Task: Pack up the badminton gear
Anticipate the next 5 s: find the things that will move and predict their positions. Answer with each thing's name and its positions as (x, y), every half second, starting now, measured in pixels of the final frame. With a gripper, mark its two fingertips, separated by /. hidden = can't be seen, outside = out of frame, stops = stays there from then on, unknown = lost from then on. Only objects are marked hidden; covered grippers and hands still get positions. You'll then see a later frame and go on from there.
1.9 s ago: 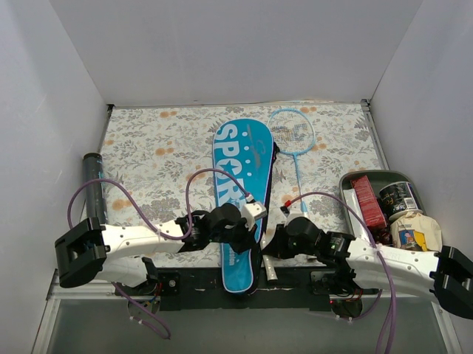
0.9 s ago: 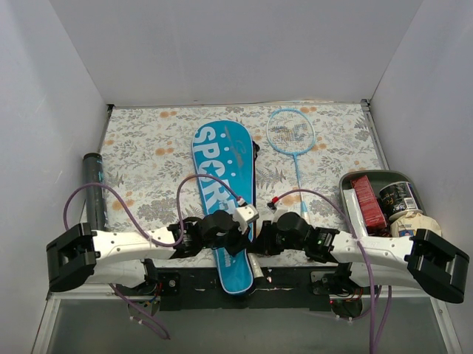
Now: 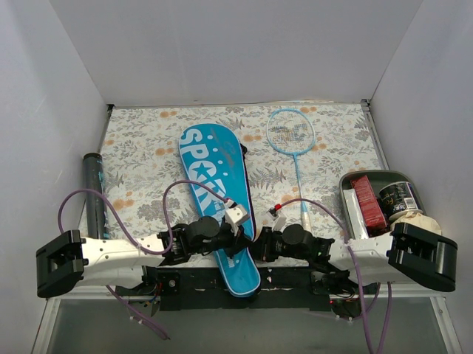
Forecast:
blue racket bag: (220, 198) (223, 198) (226, 198) (226, 198) (227, 197) (231, 196) (235, 195) stops
robot's right gripper: (241, 253)/(244, 253) (237, 257)/(245, 256) (246, 249)/(257, 245) (258, 250)/(258, 249) (250, 262)/(251, 262) (237, 275)/(238, 275) (240, 267)/(240, 267) (250, 266)/(251, 266) (251, 270)/(251, 269) (244, 270)/(244, 270) (243, 272)/(244, 272)

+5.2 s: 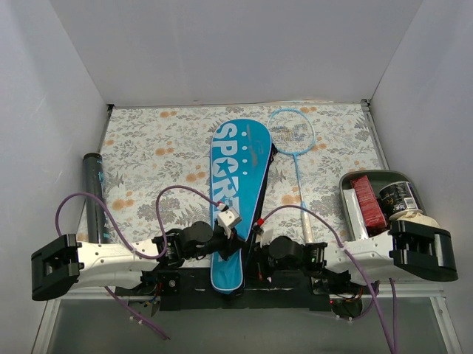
blue racket bag: (238, 194) (239, 193) (240, 191) (242, 189) (242, 186) (242, 185) (242, 185) (242, 183) (241, 178) (239, 170) (237, 169)
light blue badminton racket: (298, 172) (298, 172) (298, 172) (298, 172) (298, 172) (298, 172) (302, 170) (309, 156) (297, 188) (294, 212) (277, 215)
robot's left gripper: (246, 242)/(247, 242) (244, 244)/(245, 245) (242, 238)/(243, 239) (243, 231)/(244, 231) (241, 226)/(242, 227) (239, 223)/(240, 224) (238, 222)/(239, 223) (240, 219)/(241, 220) (242, 213)/(243, 214) (234, 202)/(235, 203) (235, 203)/(236, 203)
robot's right gripper: (241, 272)/(241, 272) (228, 274)/(229, 274) (238, 245)/(247, 241) (292, 211)/(308, 212) (299, 194)/(313, 195) (295, 191)/(303, 192) (303, 189)/(304, 189) (308, 178)/(309, 178) (292, 220)/(293, 220) (296, 232)/(297, 232) (279, 237)/(280, 237)

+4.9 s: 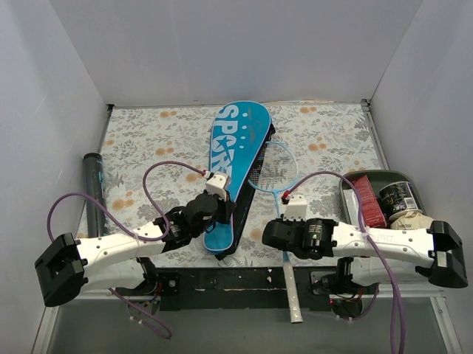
blue racket bag: (237, 169) (237, 170) (238, 175) (231, 176) (226, 179) (225, 179) (222, 179) (216, 180) (207, 185) (220, 185) (223, 187)
light blue badminton racket: (279, 215) (266, 210) (254, 183) (243, 178) (238, 178) (236, 178) (233, 178) (226, 179) hidden hidden (231, 186)
robot's left gripper: (235, 203)/(236, 203) (236, 204)/(237, 205) (241, 210)/(242, 210) (239, 214)/(240, 215) (241, 216)/(241, 217) (241, 217)/(241, 217) (240, 217)/(241, 217) (239, 218)/(240, 219) (237, 225)/(238, 226) (241, 225)/(242, 225) (243, 227)/(244, 227)
robot's right gripper: (283, 237)/(284, 237) (269, 229)/(270, 229) (255, 196)/(256, 196) (245, 188)/(246, 188) (242, 186)/(256, 184) (251, 229)/(264, 224) (255, 246)/(265, 243) (248, 243)/(255, 240) (234, 250)/(245, 244) (240, 234)/(254, 228) (259, 244)/(259, 244)

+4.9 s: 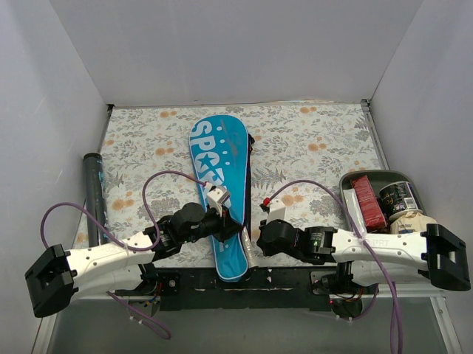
blue racket bag: (223, 187) (223, 188) (229, 188) (232, 188) (236, 194) (242, 202) (243, 202) (245, 198) (251, 192) (262, 182) (267, 177)
robot's left gripper: (243, 226)/(244, 227) (243, 228)/(244, 229) (243, 230)/(244, 230) (244, 230)/(244, 231) (246, 238)/(247, 239) (255, 256)/(255, 257) (253, 258)/(254, 259) (250, 257)/(251, 258) (249, 238)/(250, 238) (231, 224)/(235, 225) (226, 218)/(230, 219)
robot's right gripper: (257, 242)/(258, 242) (250, 254)/(251, 254) (232, 260)/(232, 259) (245, 244)/(255, 241) (285, 206)/(302, 207) (280, 167)/(295, 168) (254, 149)/(254, 149) (260, 156)/(260, 156) (285, 171)/(285, 171) (290, 178)/(291, 178) (294, 186)/(295, 186)

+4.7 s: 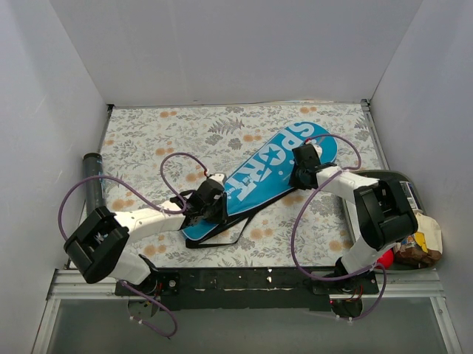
blue racket bag: (267, 177) (267, 178) (268, 178) (266, 177) (256, 174) (247, 175) (246, 175) (245, 175) (247, 176) (252, 179) (257, 181)
robot's left gripper: (224, 217)/(228, 217) (233, 207)/(238, 207) (247, 201)/(251, 202) (250, 204)/(252, 204) (222, 200)/(224, 199) (208, 194)/(211, 193) stops
robot's right gripper: (293, 184)/(293, 185) (299, 179)/(301, 179) (318, 162)/(322, 164) (343, 153)/(344, 153) (344, 143)/(344, 143) (320, 165)/(321, 165) (306, 175)/(307, 175) (300, 177)/(301, 177) (306, 184)/(306, 185) (323, 195)/(323, 195) (323, 196)/(331, 196)

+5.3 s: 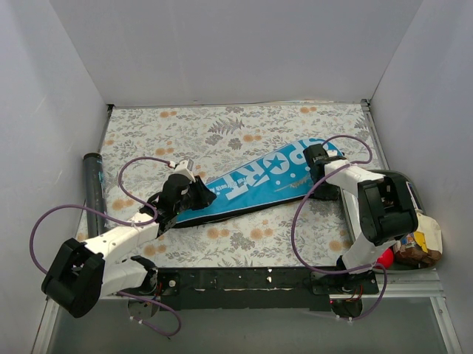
robot's left gripper: (212, 195)/(215, 195) (212, 195)/(215, 195) (213, 196)/(216, 195) (221, 199)/(222, 199) (234, 197)/(234, 197) (232, 198)/(233, 198) (228, 201)/(229, 201) stops
robot's right gripper: (326, 197)/(334, 197) (328, 194)/(331, 193) (323, 192)/(324, 192) (310, 192)/(310, 191) (292, 196)/(293, 195) (296, 213)/(297, 213) (305, 198)/(311, 198) (326, 193)/(333, 194) (328, 193)/(338, 193) (321, 191)/(332, 191) (323, 191)/(332, 192)

